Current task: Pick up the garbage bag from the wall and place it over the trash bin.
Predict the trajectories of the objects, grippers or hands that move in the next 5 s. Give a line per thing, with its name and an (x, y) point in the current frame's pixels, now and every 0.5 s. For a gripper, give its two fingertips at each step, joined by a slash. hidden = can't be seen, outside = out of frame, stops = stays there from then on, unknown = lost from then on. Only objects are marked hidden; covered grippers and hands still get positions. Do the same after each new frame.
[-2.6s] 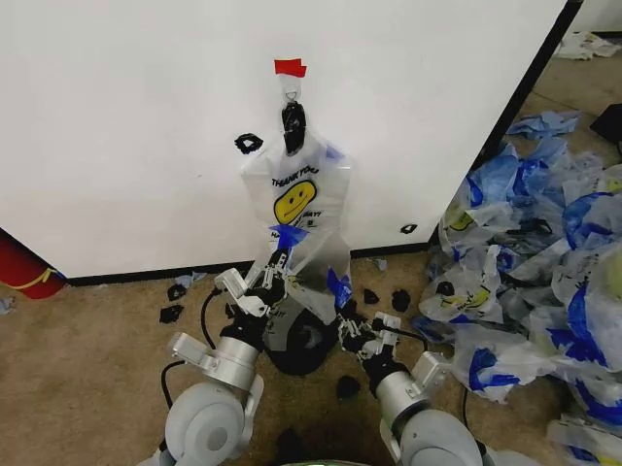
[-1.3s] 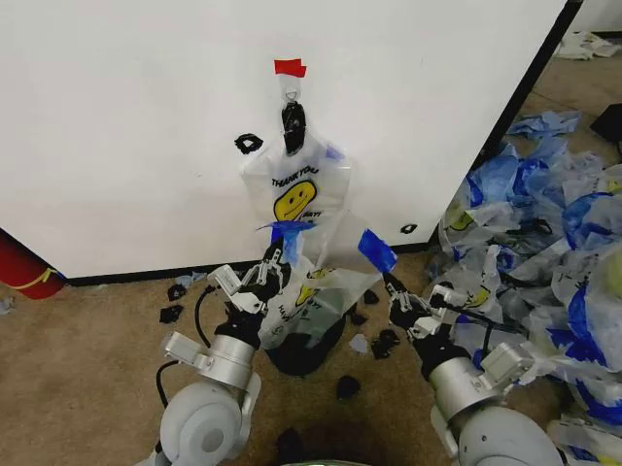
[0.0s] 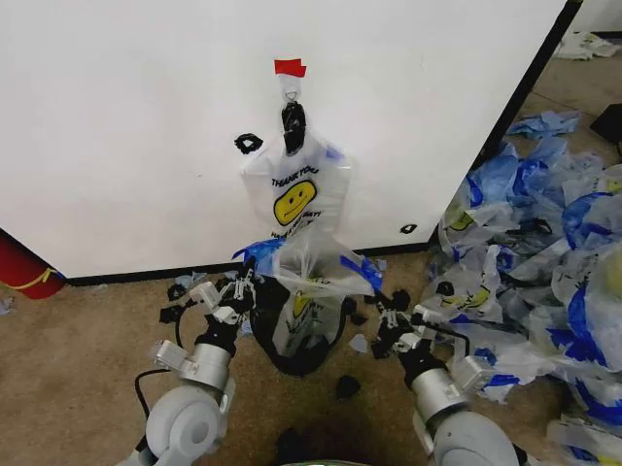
translucent smiley bag with blue handles: (308, 281) (302, 287) (297, 292) stops
robot's left gripper: (252, 258)/(252, 258) (250, 266)/(250, 266) (254, 264)/(254, 264) (259, 265)/(259, 265) (260, 265)/(260, 265) (261, 266)/(261, 266) (260, 266)/(260, 266) (260, 268)/(260, 268) (255, 267)/(255, 267) stops
robot's right gripper: (379, 292)/(378, 291) (392, 290)/(392, 289) (373, 293)/(369, 293) (375, 313)/(349, 320) (389, 321)/(350, 332) (388, 325)/(351, 338) (386, 319)/(355, 335) (382, 312)/(353, 332) (371, 313)/(343, 334) (373, 306)/(345, 326) (368, 302)/(341, 322)

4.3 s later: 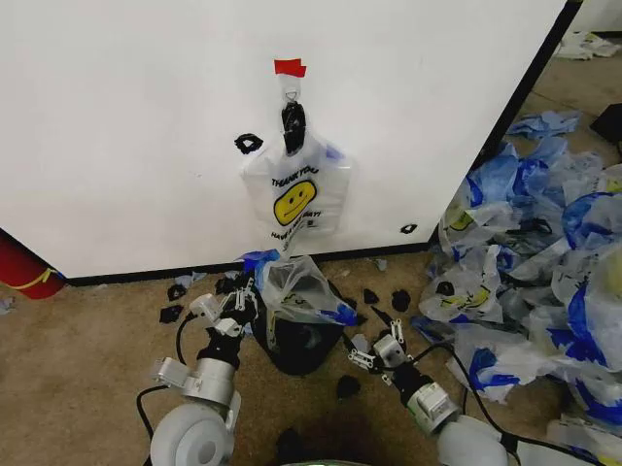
robot's right gripper: (372, 307)/(344, 328) (371, 304)/(343, 325) (370, 298)/(342, 318) (378, 298)/(349, 318) (377, 299)/(349, 319) (377, 301)/(348, 321) (373, 303)/(345, 323) (372, 301)/(345, 321) (363, 299)/(337, 318) (353, 302)/(343, 310) (358, 303)/(358, 303)

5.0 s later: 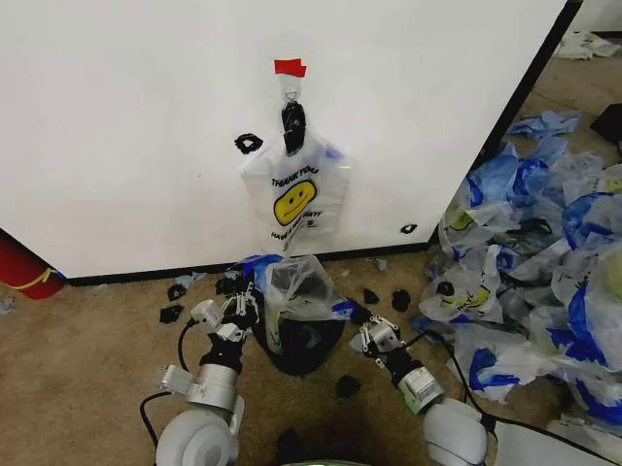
translucent smiley bag with blue handles: (295, 292) (304, 295) (301, 309) (301, 316) (298, 315) (296, 321) (297, 331) (301, 338) (302, 341) (302, 344) (304, 348)
robot's left gripper: (252, 271)/(252, 271) (250, 288)/(250, 288) (242, 308)/(243, 308) (241, 318)/(241, 318) (229, 308)/(229, 308) (235, 322)/(236, 322) (237, 336)/(237, 336) (246, 346)/(246, 346) (243, 351)/(243, 351) (236, 356)/(236, 356) (240, 368)/(240, 368)
robot's right gripper: (358, 303)/(358, 303) (380, 292)/(380, 292) (374, 302)/(374, 302) (371, 307)/(371, 307) (365, 302)/(365, 303) (369, 308)/(369, 309) (370, 320)/(370, 320) (368, 341)/(368, 341) (373, 347)/(373, 347) stops

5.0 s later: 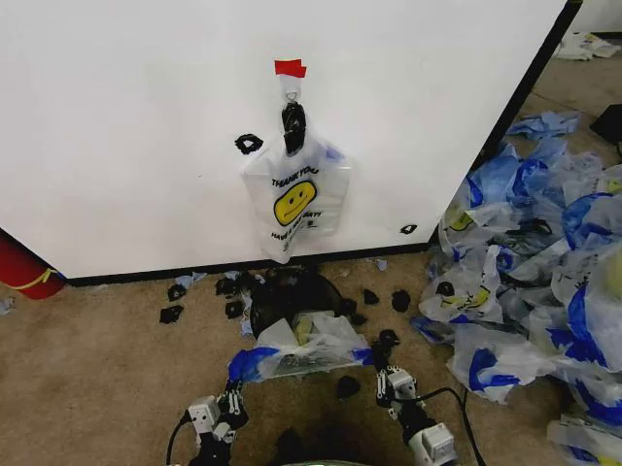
translucent smiley bag with blue handles: (304, 348) (307, 341) (309, 337) (310, 331) stops
robot's left gripper: (240, 368)/(240, 368) (237, 357)/(237, 357) (235, 352)/(235, 352) (228, 345)/(228, 345) (223, 341)/(223, 341) (220, 341)/(222, 340) (214, 344)/(235, 339) (209, 349)/(245, 342) (205, 339)/(243, 332) (222, 267)/(252, 263) (258, 260)/(280, 264)
robot's right gripper: (374, 350)/(374, 350) (380, 335)/(380, 335) (383, 329)/(383, 329) (387, 325)/(386, 325) (387, 325)/(387, 325) (389, 324)/(387, 324) (397, 319)/(376, 326) (400, 318)/(364, 330) (386, 328)/(350, 343) (371, 328)/(335, 343) (369, 324)/(334, 337)

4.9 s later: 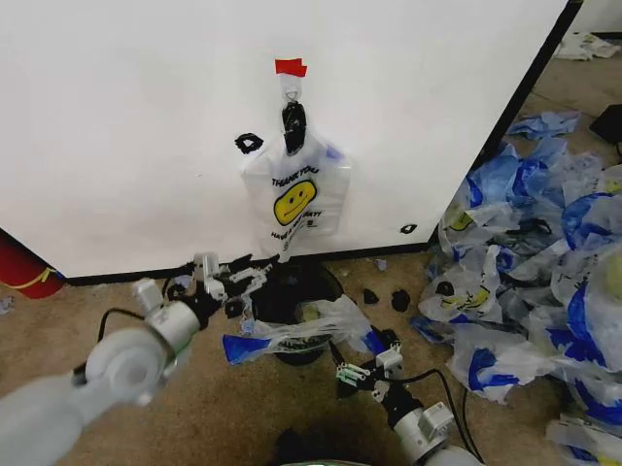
translucent smiley bag with blue handles: (306, 328) (306, 328) (306, 328) (306, 328) (300, 333) (301, 325) (295, 321) (286, 315) (299, 314) (295, 312) (288, 314)
black round trash bin: (298, 312) (298, 312) (298, 312) (298, 312) (296, 314) (292, 307) (277, 310) (264, 314) (276, 314) (270, 313) (264, 316)
robot's left gripper: (253, 255)/(278, 256) (271, 259)/(287, 266) (273, 261)/(285, 269) (273, 270)/(284, 277) (282, 274)/(284, 275) (279, 274)/(280, 275) (245, 276)/(246, 276) (220, 296)/(221, 295) (234, 306)/(235, 305) (227, 305)/(228, 305) (221, 313)/(222, 312)
robot's right gripper: (370, 325)/(334, 339) (371, 321)/(335, 334) (373, 318)/(338, 330) (374, 316)/(338, 328) (377, 316)/(341, 327) (376, 316)/(340, 327) (375, 311)/(339, 323) (371, 313)/(335, 325) (380, 306)/(344, 317) (383, 303)/(347, 313) (384, 302)/(347, 312)

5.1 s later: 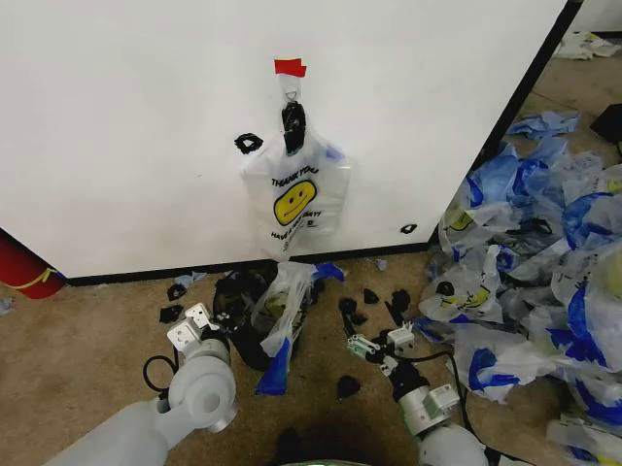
robot's left gripper: (221, 313)/(222, 312) (210, 309)/(230, 298) (197, 294)/(231, 277) (195, 296)/(229, 280) (193, 300)/(227, 284) (192, 305)/(226, 290) (192, 306)/(225, 291) (192, 304)/(225, 290) (193, 306)/(226, 291) (194, 308)/(227, 294) (193, 311)/(226, 296)
robot's right gripper: (384, 302)/(347, 312) (381, 305)/(344, 314) (360, 317)/(324, 317) (349, 318)/(313, 317) (340, 312)/(304, 311) (328, 311)/(292, 311) (318, 313)/(286, 313) (314, 313)/(295, 313) (314, 314)/(296, 315) (313, 314)/(297, 314) (308, 315)/(297, 315)

